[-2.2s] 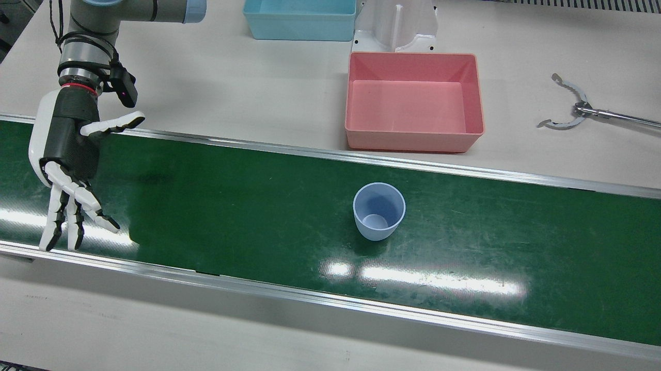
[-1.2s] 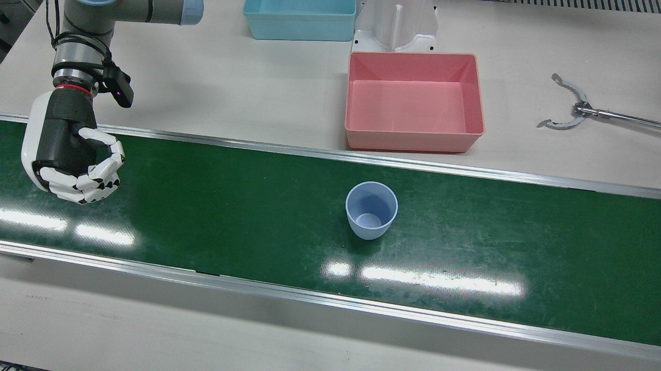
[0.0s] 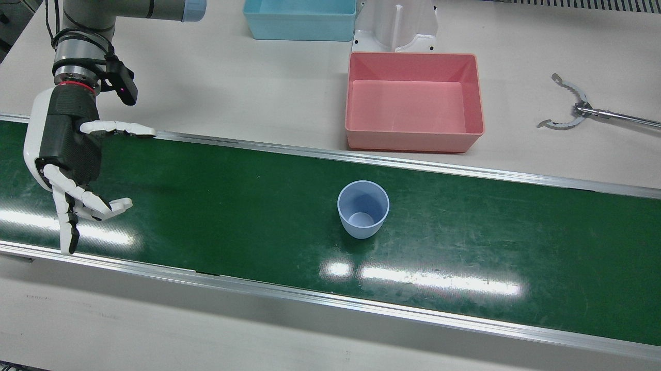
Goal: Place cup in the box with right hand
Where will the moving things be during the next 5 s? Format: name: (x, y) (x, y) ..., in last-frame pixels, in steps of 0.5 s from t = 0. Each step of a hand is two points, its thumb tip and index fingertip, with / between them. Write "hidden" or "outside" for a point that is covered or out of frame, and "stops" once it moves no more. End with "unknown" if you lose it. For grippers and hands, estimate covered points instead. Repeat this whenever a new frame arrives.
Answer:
light blue plastic cup: (362, 209) (360, 209) (357, 208) (354, 208) (350, 208) (347, 207) (342, 206) (339, 206) (336, 205) (333, 205) (329, 204)
white five-fingered robot hand: (154, 133)/(130, 203) (165, 131)/(139, 209) (175, 129)/(149, 215) (191, 130)/(165, 221) (228, 139)/(206, 227) (263, 148)/(244, 233) (283, 156)/(264, 237) (288, 159)/(270, 238) (293, 163)/(275, 239) (296, 165)/(278, 238) (298, 167)/(280, 237)

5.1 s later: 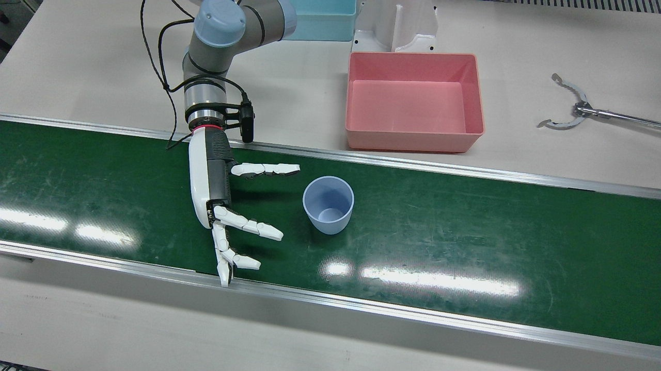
light blue plastic cup: (328, 204) (325, 204) (322, 204) (319, 203) (315, 203) (312, 202) (309, 202) (305, 201) (302, 201) (298, 200) (295, 200)
white five-fingered robot hand: (299, 168)/(281, 237) (300, 164)/(283, 240) (302, 162)/(285, 241) (305, 163)/(288, 239) (307, 164)/(291, 238) (309, 163)/(293, 236) (310, 164)/(294, 236) stops

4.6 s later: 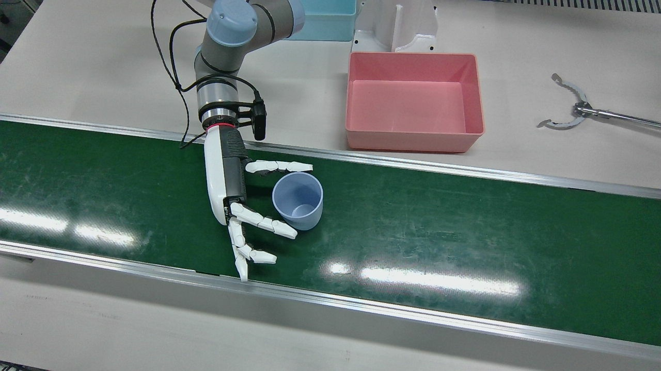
light blue plastic cup: (297, 200) (294, 200) (291, 200) (288, 199) (288, 195) (294, 181) (301, 167) (313, 149) (342, 118) (371, 87) (394, 65)
white five-fingered robot hand: (312, 168)/(295, 235) (312, 169)/(295, 236) (312, 168)/(296, 235) (312, 168)/(297, 233) (314, 163)/(299, 227) (319, 148)/(307, 210) (325, 134)/(314, 193) (334, 115)/(327, 171) (350, 87)/(360, 134) (366, 60)/(392, 98) (379, 39)/(416, 72)

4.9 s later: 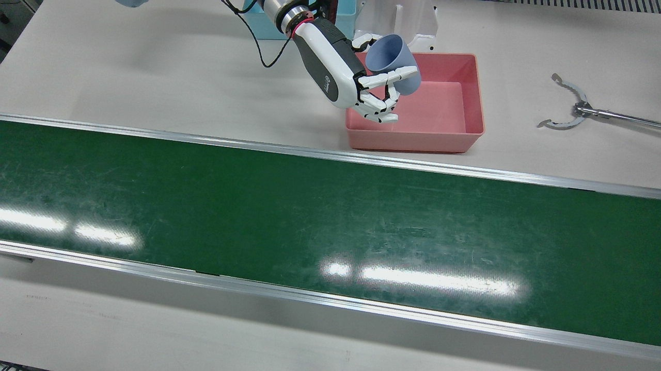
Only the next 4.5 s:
light blue plastic cup: (393, 64) (394, 68) (394, 73) (395, 77) (397, 77) (417, 95) (440, 116) (451, 127) stops
white five-fingered robot hand: (378, 38)/(416, 70) (381, 42)/(417, 77) (384, 46)/(418, 83) (387, 50)/(419, 90) (400, 42)/(422, 88) (399, 49)/(416, 88) (394, 59)/(408, 88) (347, 76)/(350, 105) (255, 101)/(240, 141) (200, 115)/(175, 163)

